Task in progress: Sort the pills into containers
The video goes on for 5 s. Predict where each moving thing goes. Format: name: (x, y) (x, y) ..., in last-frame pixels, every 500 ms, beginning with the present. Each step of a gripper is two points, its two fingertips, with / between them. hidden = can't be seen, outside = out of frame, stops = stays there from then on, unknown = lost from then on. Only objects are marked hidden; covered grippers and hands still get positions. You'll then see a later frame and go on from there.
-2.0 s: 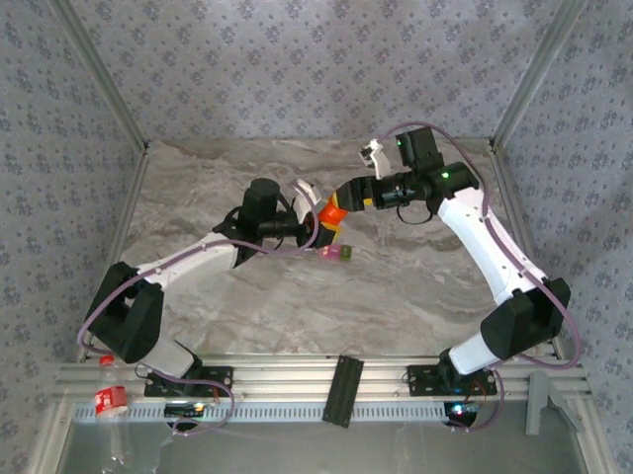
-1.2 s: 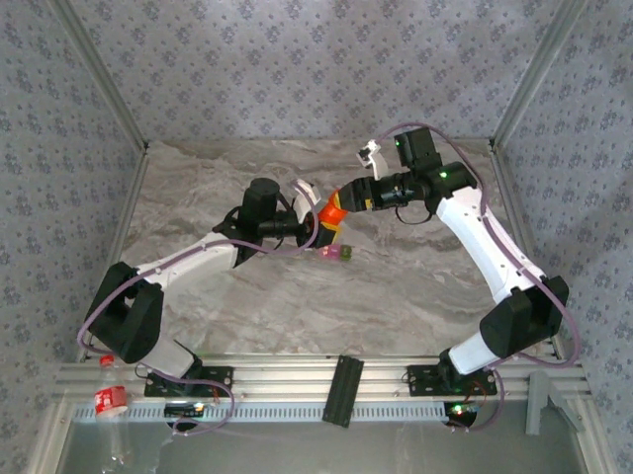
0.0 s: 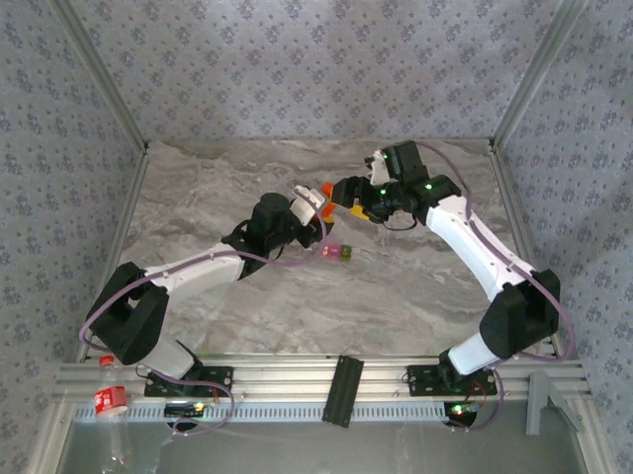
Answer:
robot's left gripper: (319, 206)/(332, 218) (333, 207)/(340, 221) (336, 214)/(342, 229) (336, 216)/(341, 230) (331, 215)/(340, 227) (328, 208)/(341, 221) (324, 196)/(335, 209) (334, 210)/(341, 224) (333, 212)/(340, 226) (322, 211)/(334, 224) (317, 201)/(332, 213)
robot's right gripper: (331, 200)/(351, 210) (345, 186)/(366, 186) (334, 194)/(352, 191) (335, 198)/(345, 196) (329, 194)/(340, 196) (330, 189)/(342, 195) (351, 170)/(372, 178) (331, 194)/(349, 190) (334, 199)/(343, 196) (329, 201)/(339, 204) (331, 197)/(348, 205)

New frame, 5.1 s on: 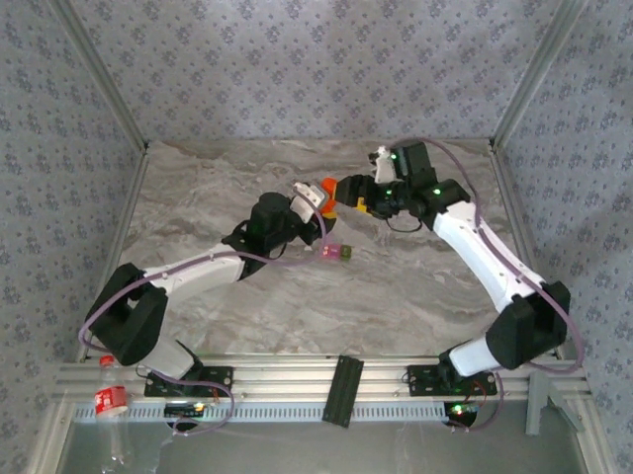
robot's left gripper: (321, 200)/(334, 213) (329, 203)/(337, 217) (331, 211)/(337, 225) (329, 209)/(336, 222) (317, 204)/(330, 215) (317, 193)/(332, 203) (326, 198)/(334, 211) (333, 205)/(338, 219) (331, 207)/(336, 220) (325, 203)/(336, 215) (326, 198)/(339, 210)
robot's right gripper: (335, 195)/(353, 204) (336, 187)/(356, 185) (327, 196)/(342, 193) (324, 194)/(334, 193) (320, 191)/(332, 195) (323, 184)/(345, 195) (341, 176)/(360, 176) (331, 189)/(348, 185) (331, 190)/(341, 189) (327, 184)/(340, 189) (334, 172)/(355, 185)

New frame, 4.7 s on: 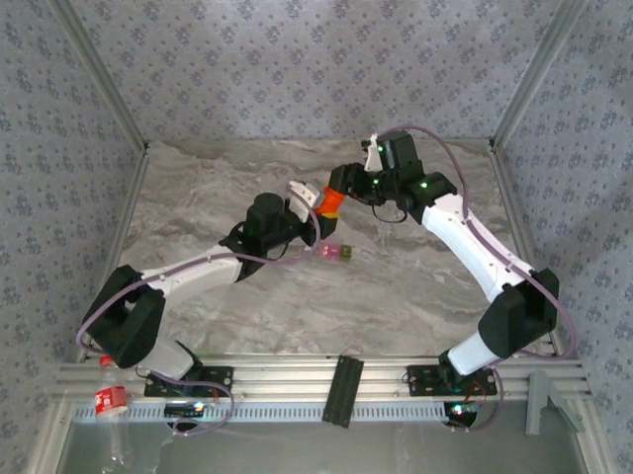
orange pill bottle: (331, 199) (331, 200) (331, 201) (332, 202) (333, 202) (359, 206) (390, 223) (394, 239) stops
robot's left gripper: (325, 202)/(338, 214) (324, 197)/(335, 209) (334, 201)/(342, 215) (335, 204)/(342, 218) (335, 205)/(342, 218) (320, 193)/(338, 220) (290, 183)/(320, 204) (278, 180)/(311, 197) (275, 179)/(308, 195) (270, 178)/(305, 192) (258, 171)/(293, 176)
robot's right gripper: (329, 183)/(341, 188) (358, 159)/(380, 172) (339, 187)/(365, 196) (326, 197)/(347, 204) (328, 196)/(341, 201) (357, 191)/(373, 196) (385, 214)/(403, 216) (387, 230)/(405, 232) (385, 232)/(406, 235) (383, 219)/(414, 224) (360, 188)/(387, 192)

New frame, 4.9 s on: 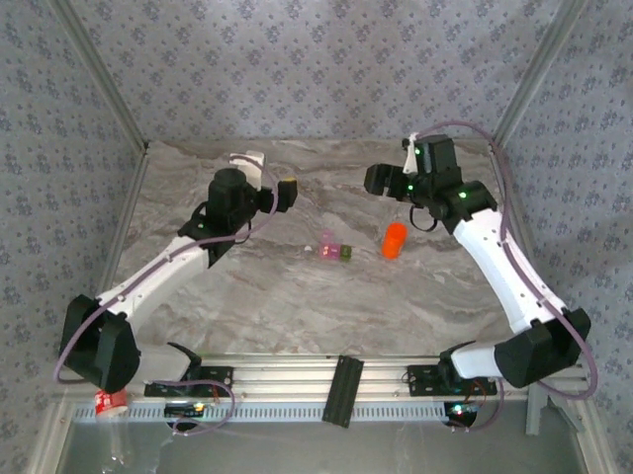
robot's left gripper: (256, 174)/(291, 180) (269, 178)/(302, 184) (288, 197)/(320, 208) (293, 205)/(323, 216) (297, 209)/(322, 215) (296, 209)/(320, 215) (286, 215)/(310, 219) (280, 221)/(305, 224) (282, 223)/(302, 224) (294, 228)/(295, 228) (305, 238)/(306, 238)
robot's right gripper: (370, 178)/(399, 183) (340, 227)/(358, 229) (342, 251)/(357, 251) (346, 252)/(361, 253) (352, 258)/(366, 259) (349, 252)/(364, 254) (339, 232)/(355, 234) (338, 235)/(353, 236) stops

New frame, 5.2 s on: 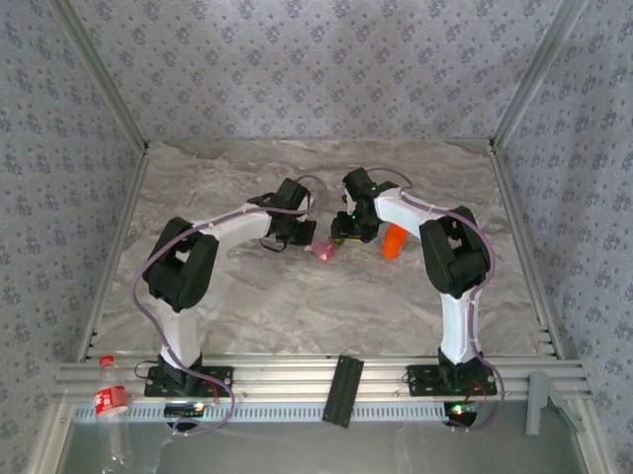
robot's left gripper: (308, 239)/(309, 239) (315, 242)/(316, 242) (321, 243)/(322, 243) (326, 246)/(327, 246) (326, 253)/(327, 253) (327, 253)/(327, 253) (324, 251)/(325, 251) (315, 234)/(327, 238) (247, 164)/(286, 169) (157, 193)/(199, 186) (174, 243)/(209, 239)
robot's right gripper: (337, 238)/(351, 239) (337, 238)/(351, 239) (337, 238)/(351, 239) (337, 238)/(351, 239) (337, 238)/(351, 239) (337, 238)/(351, 239) (338, 238)/(353, 239) (335, 233)/(350, 234) (349, 168)/(381, 176) (444, 176)/(480, 192) (451, 224)/(486, 238)

